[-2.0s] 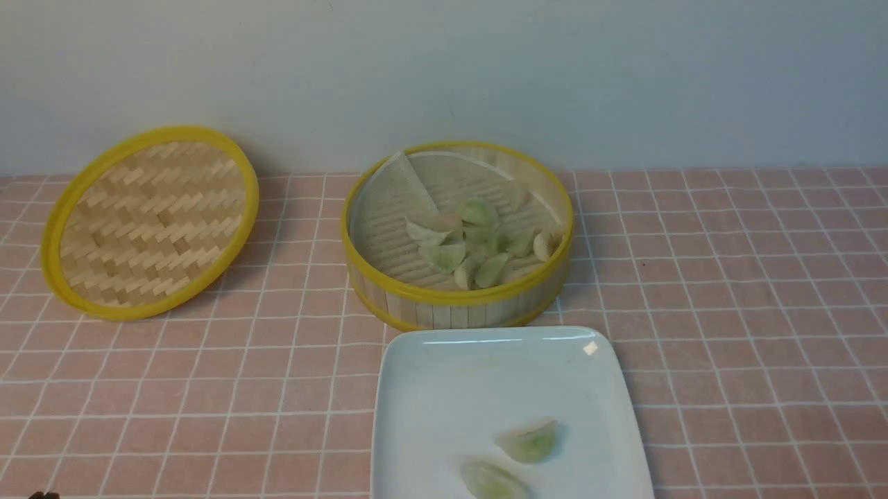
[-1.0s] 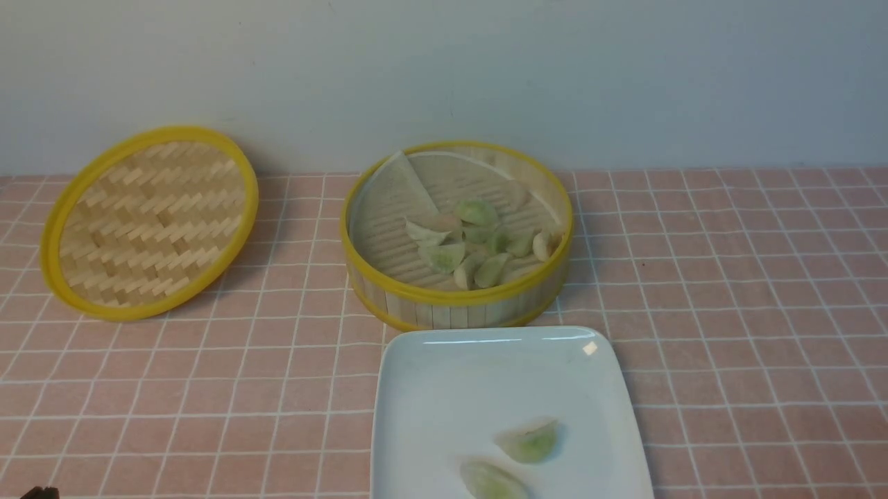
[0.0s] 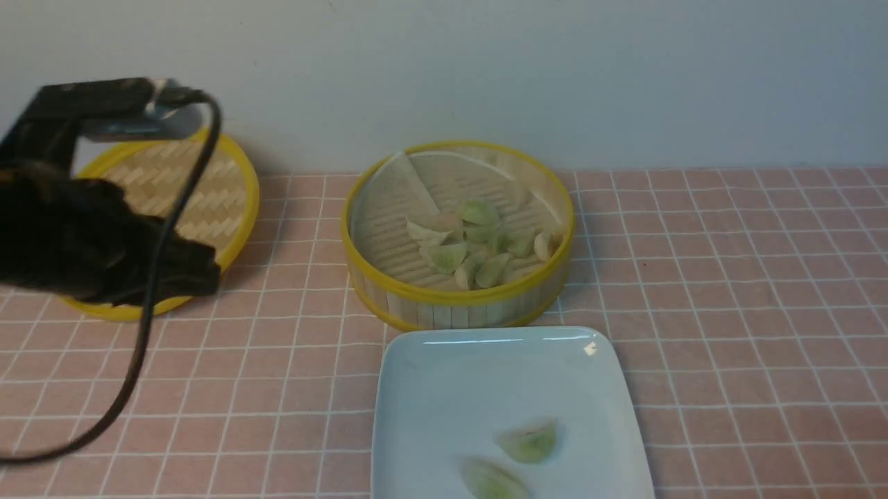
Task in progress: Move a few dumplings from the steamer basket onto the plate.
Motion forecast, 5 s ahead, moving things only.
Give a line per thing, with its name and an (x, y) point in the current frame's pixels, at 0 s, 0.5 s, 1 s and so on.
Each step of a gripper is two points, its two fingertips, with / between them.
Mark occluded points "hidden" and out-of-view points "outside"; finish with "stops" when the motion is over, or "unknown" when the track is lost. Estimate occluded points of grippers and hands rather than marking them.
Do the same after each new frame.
pale white dumpling: (425, 233) (426, 234) (427, 234) (426, 222) (426, 210) (425, 198) (422, 345) (420, 462) stops
robot's left gripper: (215, 281)/(215, 281) (378, 213)/(378, 213) (394, 205)/(422, 215) (412, 226)/(442, 238) (417, 223)/(435, 229) (401, 174)/(425, 183) (441, 397)/(466, 414) (421, 214)/(472, 236) (414, 235)/(459, 246) (428, 253)/(472, 261) (453, 245)/(460, 247)

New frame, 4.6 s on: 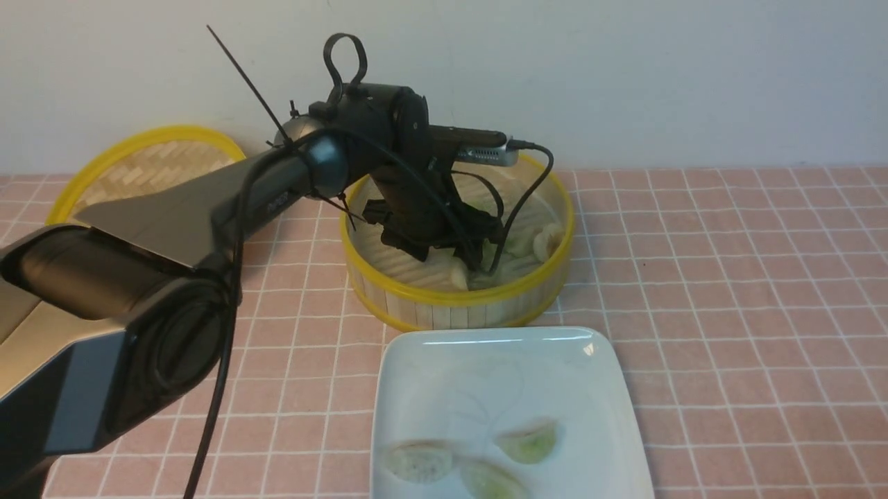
cream dumpling: (459, 272) (454, 256) (444, 248) (424, 266) (422, 264) (413, 252) (423, 373) (428, 410) (437, 414) (447, 410) (447, 410)
green dumpling: (519, 243) (509, 246) (502, 249) (500, 251) (499, 251) (499, 251) (499, 251) hidden hidden (499, 251) (499, 251)
cream dumpling: (545, 244) (536, 250) (529, 254) stops
robot's left gripper: (430, 256)/(473, 264) (454, 242)/(458, 242) (442, 227)/(445, 228) (414, 218)/(462, 229) (418, 270)/(443, 276) (404, 193)/(429, 199) (430, 360)/(456, 372) (448, 330)/(498, 350) (416, 134)/(416, 134) outside (43, 379)/(43, 379)

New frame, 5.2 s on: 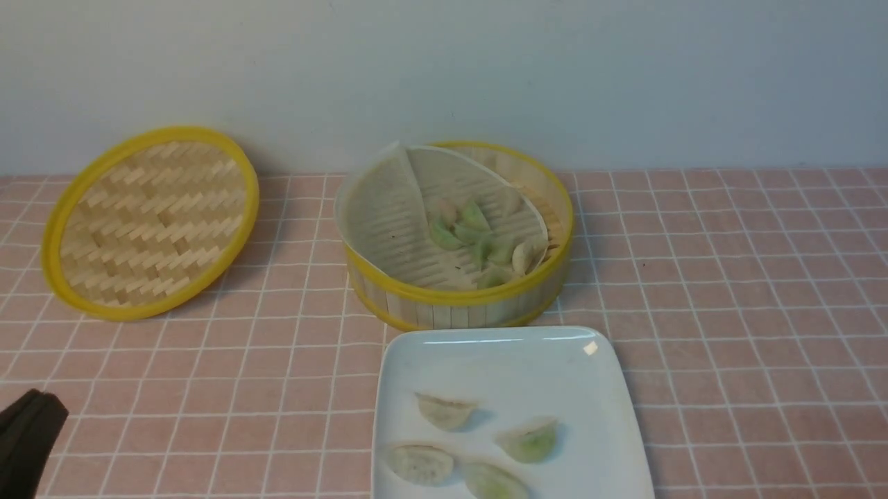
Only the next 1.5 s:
robot's left gripper: (64, 405)/(64, 405) outside stops

